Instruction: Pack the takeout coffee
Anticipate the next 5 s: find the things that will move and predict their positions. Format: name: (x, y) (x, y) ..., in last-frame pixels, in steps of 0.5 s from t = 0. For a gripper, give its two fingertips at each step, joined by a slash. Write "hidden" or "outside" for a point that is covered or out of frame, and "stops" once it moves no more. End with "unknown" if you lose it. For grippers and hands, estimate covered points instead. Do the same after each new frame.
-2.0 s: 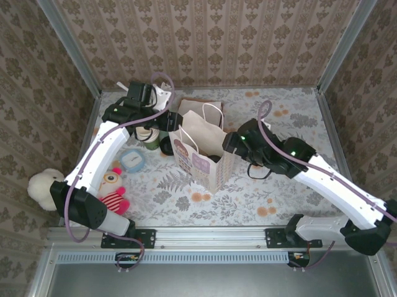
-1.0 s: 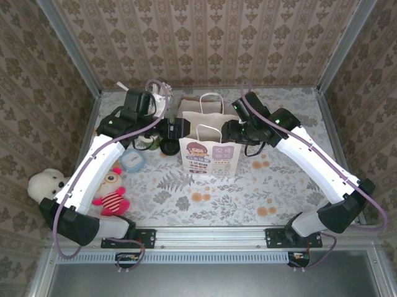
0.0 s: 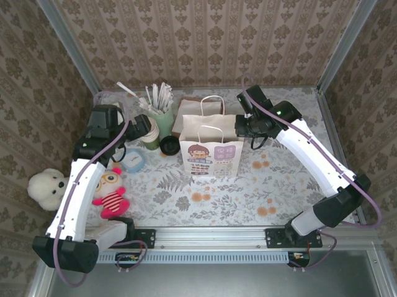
paper-wrapped straw: (140, 100) (140, 100) (140, 100) (140, 100) (139, 98) (134, 90) (143, 86) (180, 112) (192, 126) hidden hidden
robot's left gripper: (123, 131)/(145, 122) (108, 119)/(128, 107) (109, 92)/(123, 80) (121, 89)/(128, 83) (125, 82)/(125, 82) (115, 64)/(115, 64) (122, 58)/(122, 58) (180, 89)/(180, 89) (203, 109)/(203, 109) (213, 124)/(213, 124) (206, 115)/(215, 136)
robot's right gripper: (240, 129)/(244, 130) (235, 116)/(254, 117) (250, 109)/(275, 111) (259, 114)/(283, 118) (266, 116)/(289, 121) (240, 118)/(261, 117) (250, 111)/(272, 116) (251, 112)/(273, 118) (250, 113)/(272, 119) (240, 125)/(262, 128) (232, 131)/(253, 133)

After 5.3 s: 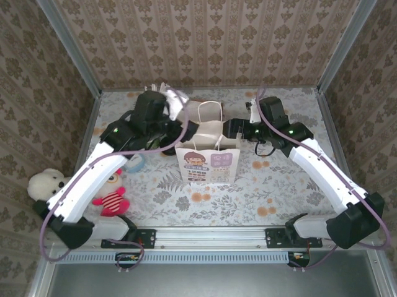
printed white paper bag: (208, 150) (208, 150) (194, 151) (180, 151) (177, 152) (181, 152) (185, 152) stops
paper-wrapped straw: (214, 147) (214, 147) (202, 147) (189, 147) (187, 145) (191, 143) (196, 143) stops
robot's left gripper: (172, 109)/(194, 123) (131, 135)/(153, 127) (132, 155)/(152, 142) (129, 156)/(147, 142) (127, 156)/(145, 142) (132, 160)/(149, 146) (135, 156)/(153, 143) (125, 155)/(144, 142) (126, 156)/(145, 142) (127, 158)/(145, 144) (126, 154)/(144, 141)
robot's right gripper: (225, 129)/(245, 131) (216, 134)/(235, 137) (207, 138)/(226, 142) (185, 139)/(205, 145) (190, 126)/(210, 130) (224, 119)/(244, 126) (217, 119)/(231, 123) (215, 110)/(223, 114) (214, 111)/(220, 114) (212, 113)/(217, 115) (214, 112)/(214, 112)

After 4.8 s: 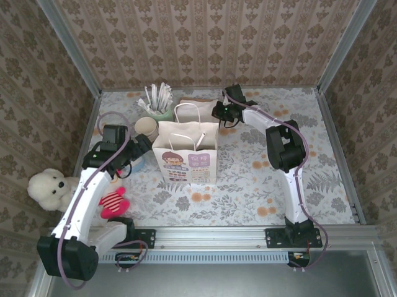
white paper napkin: (198, 115) (208, 104) (208, 98) (208, 92) (202, 91) (188, 99) (185, 101) (185, 101) (185, 104) (187, 105) (187, 113)
robot's left gripper: (127, 157)/(145, 144) (125, 146)/(145, 136) (131, 112)/(153, 116) (161, 92)/(177, 112) (178, 82)/(188, 108) (189, 87)/(190, 114) (189, 103)/(189, 104) (187, 104)/(187, 104) (187, 105)/(187, 106) (181, 99)/(186, 117) (136, 99)/(160, 105)
robot's right gripper: (213, 114)/(214, 114) (215, 99)/(216, 99) (217, 82)/(217, 82) (207, 83)/(207, 82) (200, 75)/(200, 74) (174, 88)/(175, 88) (186, 87)/(190, 77) (194, 110)/(203, 90) (187, 105)/(187, 103) (190, 106)/(190, 105) (190, 117)/(190, 116)

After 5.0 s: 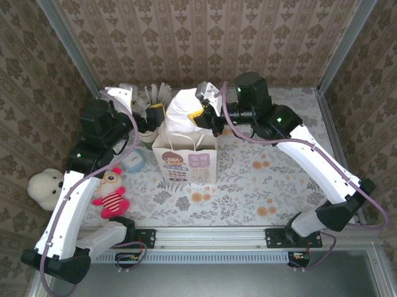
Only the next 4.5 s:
white paper napkin: (187, 113) (191, 126) (186, 131) (180, 137) (176, 141) (175, 144) stops
robot's left gripper: (136, 99)/(161, 105) (126, 128)/(150, 123) (109, 143)/(131, 130) (118, 145)/(138, 132) (125, 148)/(144, 136) (127, 152)/(146, 140) (129, 153)/(147, 141) (129, 154)/(147, 141) (134, 159)/(152, 146) (100, 161)/(119, 145)
robot's right gripper: (190, 117)/(190, 116) (194, 129)/(194, 128) (181, 140)/(181, 140) (185, 147)/(185, 147) (181, 149)/(181, 148) (179, 152)/(180, 151) (180, 152)/(181, 150) (180, 157)/(183, 146) (181, 134)/(188, 114) (243, 106)/(270, 99)

